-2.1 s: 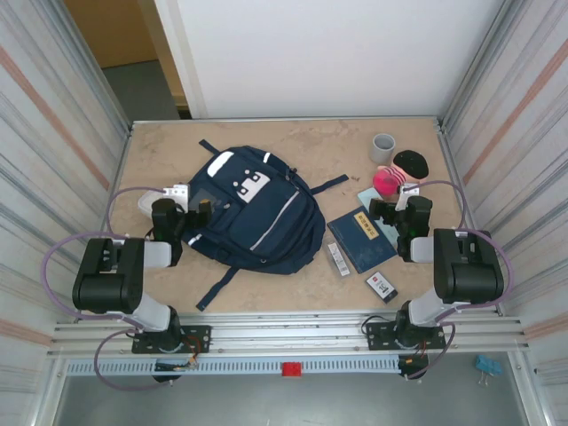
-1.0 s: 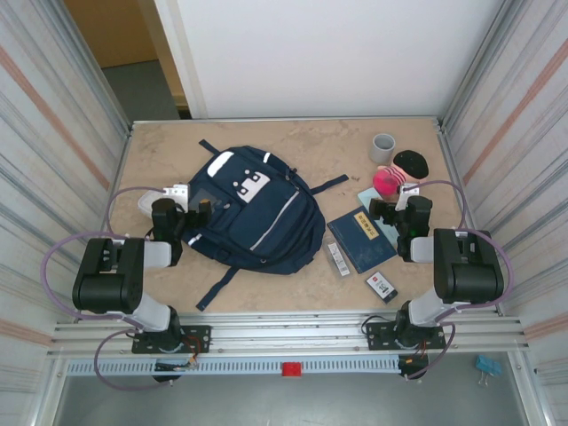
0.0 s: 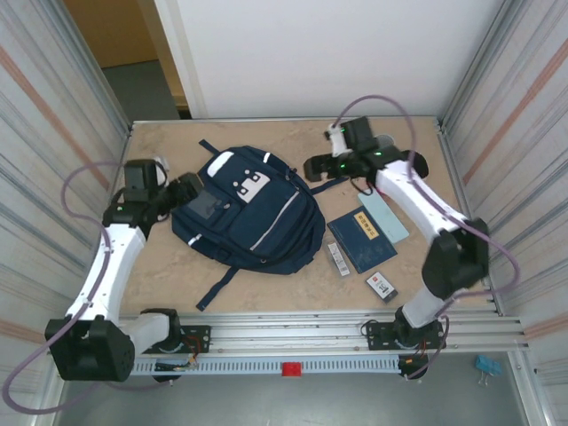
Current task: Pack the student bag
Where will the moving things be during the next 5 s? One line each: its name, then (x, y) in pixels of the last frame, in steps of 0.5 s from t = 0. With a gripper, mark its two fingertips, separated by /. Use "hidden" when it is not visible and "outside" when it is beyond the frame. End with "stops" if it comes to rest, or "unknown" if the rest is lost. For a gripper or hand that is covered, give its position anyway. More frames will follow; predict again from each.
navy backpack: (253, 211) (254, 212) (255, 213) (254, 211) (254, 211) (254, 211) (251, 207) (245, 206) (239, 209) stops
robot's left gripper: (176, 194)/(195, 183) (205, 239)/(218, 226) (212, 200)/(225, 189) (204, 177)/(225, 175) (270, 213)/(278, 235) (277, 210)/(283, 235) (282, 225)/(282, 225) (262, 193)/(262, 194) (238, 189)/(238, 190) (238, 195)/(238, 196) (237, 194)/(237, 195)
robot's right gripper: (311, 168)/(340, 164) (293, 206)/(314, 206) (282, 236)/(303, 238) (298, 209)/(324, 215) (319, 212)/(343, 220) (324, 219)/(348, 227) (328, 223)/(351, 230) (323, 221)/(341, 218) (305, 225)/(316, 214) (294, 216)/(300, 206) (298, 214)/(298, 213)

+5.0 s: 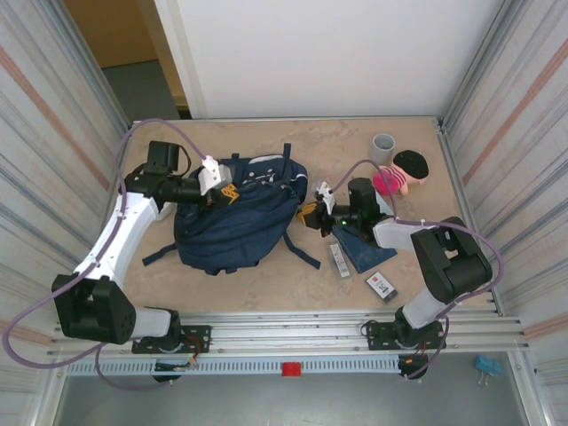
navy backpack: (238, 213) (239, 207) (245, 203) (243, 201) (244, 199) (248, 205) (248, 207) (248, 208) (240, 206) stops
robot's left gripper: (237, 194)/(237, 195) (242, 186)/(243, 187) (258, 185)/(259, 186) (258, 184)/(259, 185) (263, 184)/(264, 185) (257, 192)/(258, 193) (259, 193)/(260, 194) (238, 190)/(252, 199) (238, 237)/(255, 240) (241, 237)/(256, 239) (244, 236)/(244, 236)
robot's right gripper: (298, 214)/(298, 213) (290, 224)/(290, 223) (284, 227)/(284, 227) (282, 227)/(283, 227) (276, 231)/(282, 229) (290, 205)/(300, 217) (280, 203)/(283, 211) (277, 205)/(277, 205) (265, 202)/(266, 202) (263, 202)/(263, 203) (255, 205)/(256, 205)

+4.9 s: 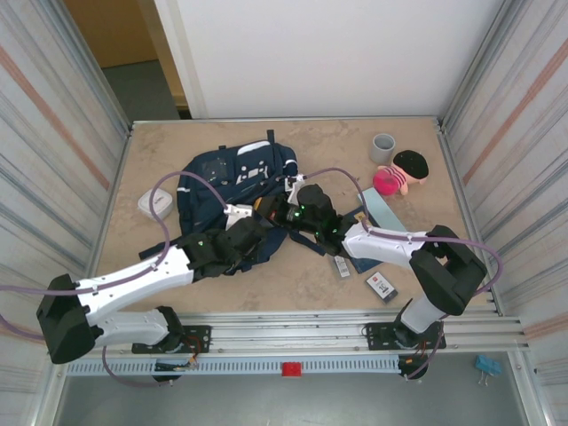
navy backpack: (236, 206) (240, 205) (242, 205) (246, 202) (271, 199) (271, 200) (271, 200) (271, 201) (270, 202) stops
robot's left gripper: (244, 235)/(248, 236) (232, 239)/(232, 239) (235, 246)/(235, 246) (236, 241)/(236, 241) (232, 242)/(247, 246) (244, 240)/(257, 244) (251, 239)/(261, 242) (245, 242)/(245, 243) (251, 242)/(252, 243) (242, 239)/(242, 239) (223, 232)/(223, 232)
robot's right gripper: (255, 203)/(256, 204) (269, 200)/(270, 201) (265, 193)/(272, 202) (270, 200)/(271, 202) (282, 186)/(283, 187) (279, 190)/(280, 190) (276, 191)/(277, 192) (283, 185)/(285, 186) (277, 191)/(283, 200) (285, 190)/(286, 191) (287, 175)/(288, 176)

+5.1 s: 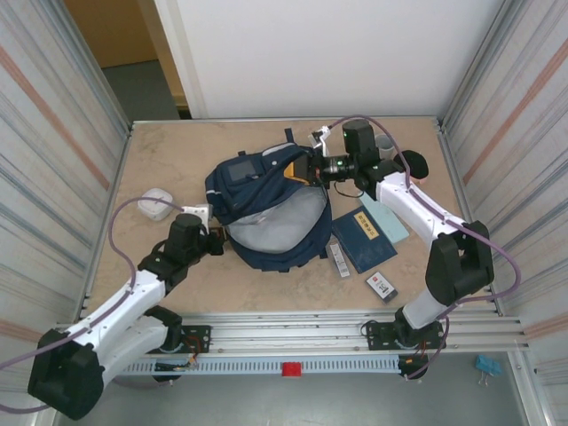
navy backpack: (272, 207) (272, 213) (275, 213) (274, 212) (273, 211) (285, 204) (259, 209) (243, 202) stops
robot's left gripper: (220, 229)/(220, 229) (214, 223)/(214, 223) (201, 216)/(217, 212) (210, 252)/(223, 243) (220, 253)/(220, 253) (204, 249)/(215, 242) (185, 224)/(200, 215) (184, 223)/(200, 215) (202, 229)/(216, 221) (201, 233)/(215, 226) (196, 220)/(212, 212)
robot's right gripper: (286, 172)/(287, 173) (285, 170)/(286, 171) (283, 169)/(283, 170) (280, 167)/(280, 167) (284, 163)/(284, 164) (291, 154)/(291, 155) (256, 166)/(257, 167) (241, 187)/(244, 190) (248, 213)/(258, 220) (275, 229)/(290, 234) (277, 213)/(290, 217)

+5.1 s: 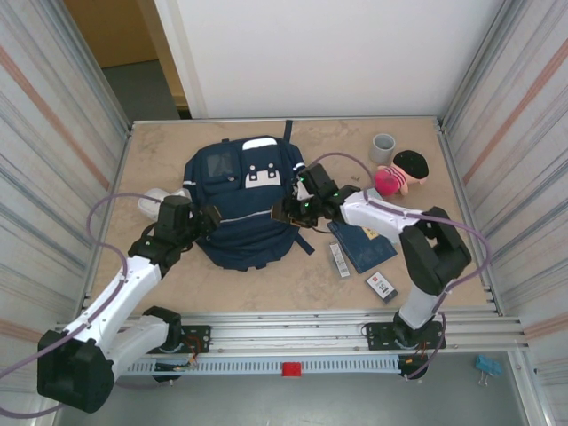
dark blue book with yellow label: (362, 240) (362, 240) (362, 240) (357, 236) (347, 225) (344, 222) (343, 222) (341, 222) (339, 222) stops
slim clear case with white label: (338, 259) (338, 259) (338, 259) (338, 259) (331, 260) (329, 260) stops
robot's left gripper: (196, 220)/(212, 212) (209, 220)/(225, 214) (217, 219)/(233, 214) (220, 218)/(236, 213) (225, 220)/(241, 216) (260, 212)/(275, 211) (310, 217)/(323, 217) (311, 223)/(324, 223) (313, 226)/(326, 226) (317, 226)/(329, 225) (311, 227)/(325, 226)
robot's right gripper: (274, 215)/(288, 219) (273, 217)/(288, 220) (349, 241)/(365, 251) (345, 242)/(359, 253) (325, 223)/(338, 233) (352, 202)/(365, 211) (364, 226)/(376, 234) (357, 224)/(370, 231) (357, 234)/(363, 237) (357, 236)/(360, 238) (357, 236)/(358, 237)

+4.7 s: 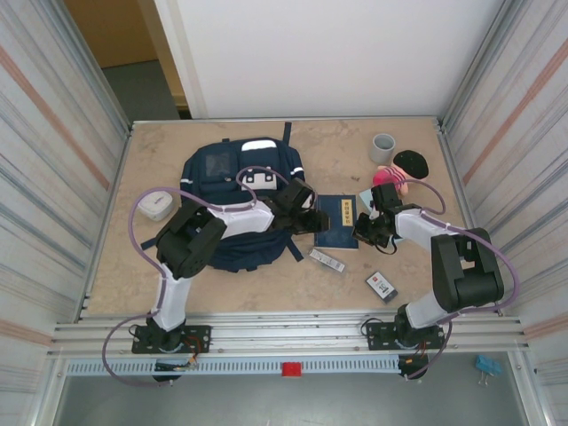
dark blue book with yellow label: (336, 222) (335, 221) (335, 221) (341, 213) (327, 209) (310, 206) (292, 203) (292, 201) (285, 199) (277, 210) (273, 238)
robot's left gripper: (315, 227)/(328, 225) (309, 226)/(323, 225) (314, 225)/(327, 224) (328, 215)/(340, 213) (323, 218)/(325, 218) (295, 212)/(297, 212) (268, 222)/(269, 223) (271, 221)/(272, 222) (264, 216)/(265, 217) (235, 202)/(252, 217) (230, 226)/(238, 260)
robot's right gripper: (357, 236)/(360, 237) (357, 236)/(358, 237) (356, 235)/(357, 236) (355, 236)/(356, 237) (352, 229)/(359, 233) (344, 196)/(357, 199) (318, 205)/(331, 200) (301, 214)/(304, 207) (307, 208)/(307, 207) (299, 218)/(300, 217) (293, 248)/(293, 246)

